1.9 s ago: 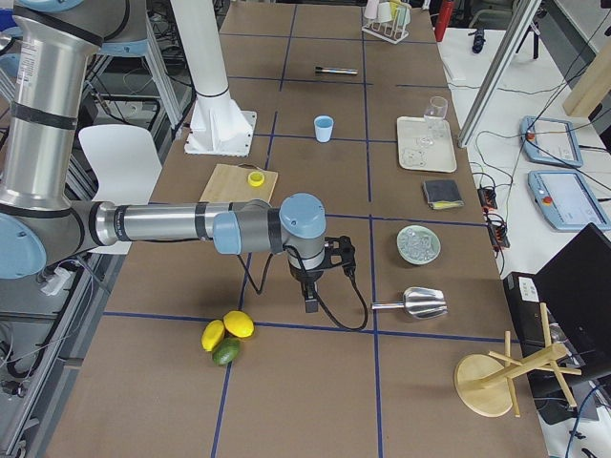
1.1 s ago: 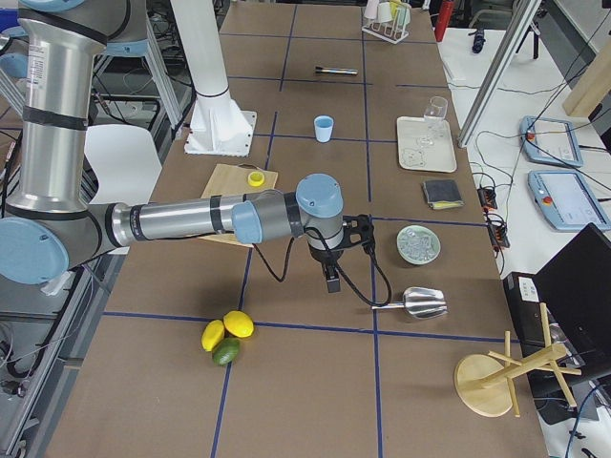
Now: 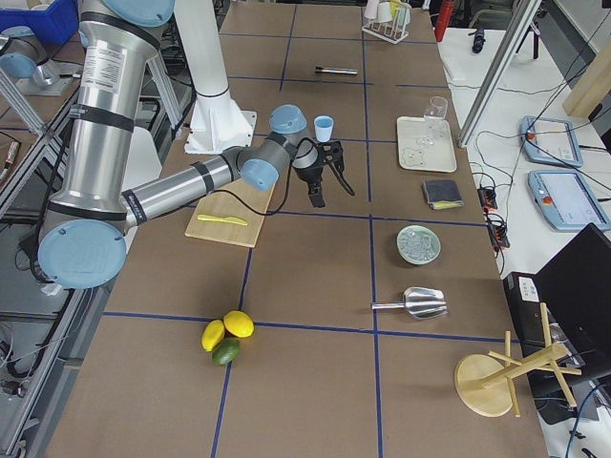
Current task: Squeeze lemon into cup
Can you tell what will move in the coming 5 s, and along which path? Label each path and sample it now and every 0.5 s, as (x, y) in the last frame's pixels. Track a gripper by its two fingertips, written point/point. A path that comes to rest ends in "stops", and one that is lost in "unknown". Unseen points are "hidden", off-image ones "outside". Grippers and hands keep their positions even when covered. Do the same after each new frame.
yellow lemon half: hidden (256, 178) (256, 178) (256, 178) (256, 178) (256, 178) (256, 178) (256, 179) (258, 177) (260, 168) (270, 153)
robot's right gripper: (320, 183)/(322, 207) (292, 174)/(292, 194) (280, 166)/(278, 184) (270, 160)/(267, 177) (261, 164)/(258, 180) (258, 169)/(255, 185) (257, 172)/(254, 188) (257, 175)/(255, 187) (258, 174)/(256, 185) (259, 164)/(257, 176) (267, 153)/(264, 165)

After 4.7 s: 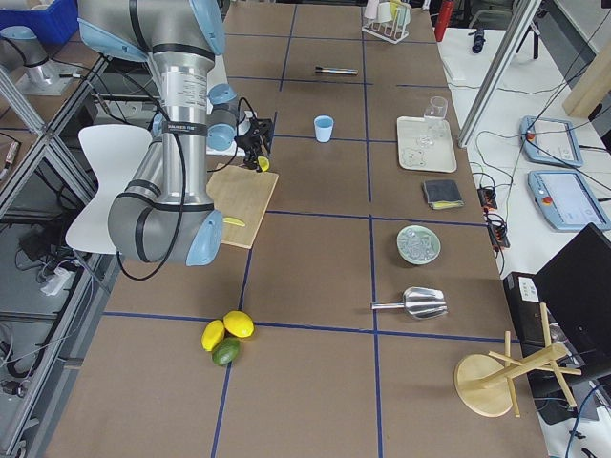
yellow lemon half: (262, 164) (277, 145) (292, 127) (307, 117) (323, 112) (331, 111) (327, 116) (324, 120) hidden hidden hidden
robot's right gripper: (262, 160)/(260, 172) (271, 148)/(268, 160) (290, 124)/(287, 136) (313, 104)/(310, 115) (332, 98)/(329, 107) (331, 112)/(327, 120) (326, 116)/(323, 124) (324, 111)/(321, 121) (327, 99)/(325, 113) (352, 112)/(356, 128) (375, 166)/(388, 186)

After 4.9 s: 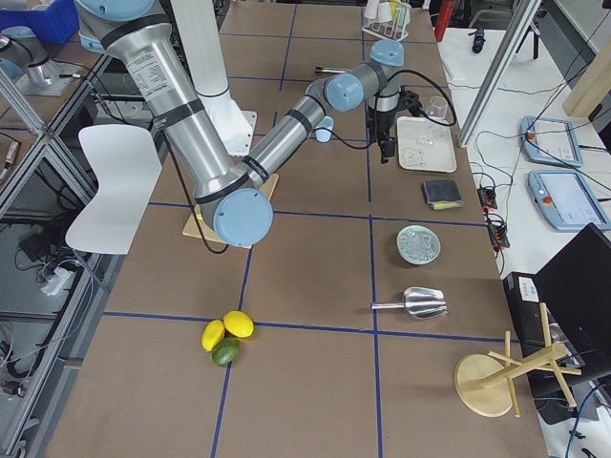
robot's left gripper: outside outside (359, 21)/(353, 29) (355, 47)/(353, 53) (352, 59)/(350, 65) (346, 66)/(344, 73) (343, 73)/(341, 79) (343, 75)/(341, 78) (347, 69)/(346, 72) (363, 59)/(360, 61) (370, 51)/(365, 53)
robot's right gripper: (371, 146)/(383, 164) (358, 230)/(371, 256) (316, 287)/(323, 319) (306, 298)/(311, 332) (301, 306)/(304, 340) (299, 309)/(302, 343) (298, 312)/(301, 346) stops

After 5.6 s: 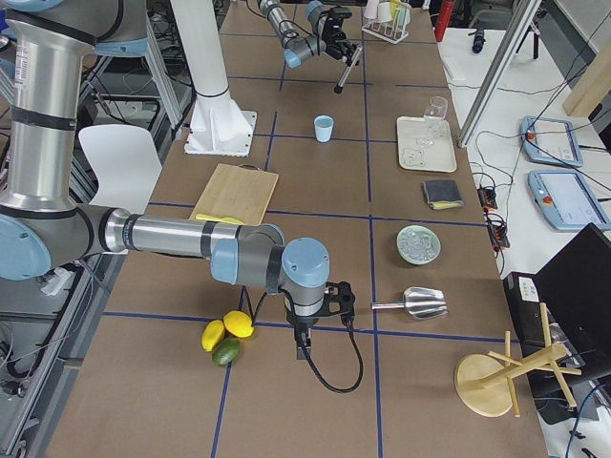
steel muddler with black tip: (348, 70) (342, 84) (335, 99) (331, 105) (328, 108) (337, 99) (350, 86) (356, 74) (357, 65) (352, 62) (347, 59)
robot's left gripper: (356, 66)/(350, 66) (346, 80)/(339, 82) (338, 95)/(332, 97) (334, 106)/(328, 108) (332, 108)/(326, 110) (338, 89)/(332, 91) (356, 78)/(350, 81) (366, 76)/(362, 78) (367, 61)/(363, 64) (359, 53)/(357, 57) (351, 55)/(351, 59)
robot's right gripper: (300, 315)/(302, 351) (301, 317)/(302, 353) (301, 318)/(302, 354) (300, 319)/(301, 355) (300, 319)/(301, 356) (299, 320)/(300, 356) (299, 320)/(299, 357) (298, 322)/(298, 358) (297, 323)/(297, 360) (296, 325)/(296, 362) (294, 328)/(294, 365)

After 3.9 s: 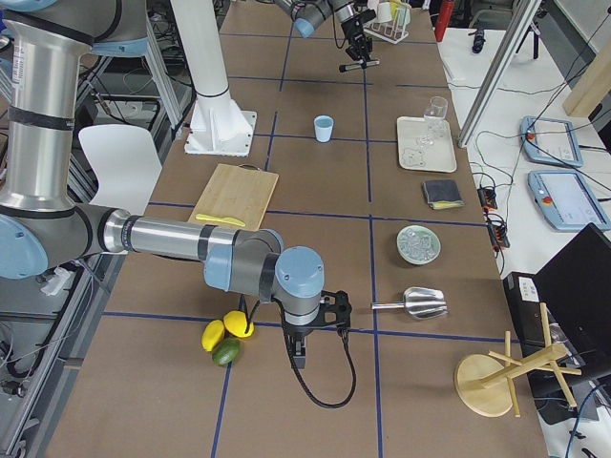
steel muddler with black tip: (359, 66) (354, 63) (348, 60) (343, 58) (340, 63) (337, 68) stops
robot's left gripper: (367, 67)/(363, 69) (362, 54)/(360, 57) (353, 54)/(352, 58) (348, 60)/(348, 64) (343, 68)/(343, 71) (341, 70)/(341, 74) (342, 65)/(340, 75) (357, 41)/(353, 54) outside/(364, 4) outside outside
robot's right gripper: (297, 323)/(297, 359) (297, 325)/(296, 361) (295, 328)/(294, 364) (294, 328)/(293, 365) (294, 328)/(293, 365) (294, 328)/(293, 365) (294, 328)/(293, 365) (297, 327)/(297, 364) (298, 326)/(297, 362) (305, 320)/(306, 356) (312, 313)/(315, 348)

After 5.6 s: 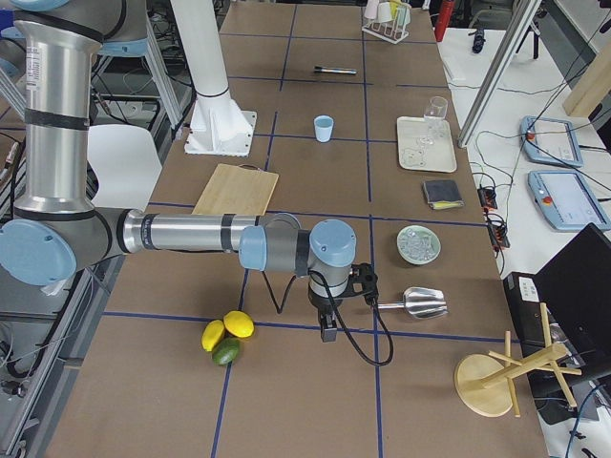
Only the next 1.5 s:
robot's right gripper: (319, 301)/(324, 335) (321, 293)/(327, 326) (320, 291)/(325, 323) (316, 293)/(321, 325)

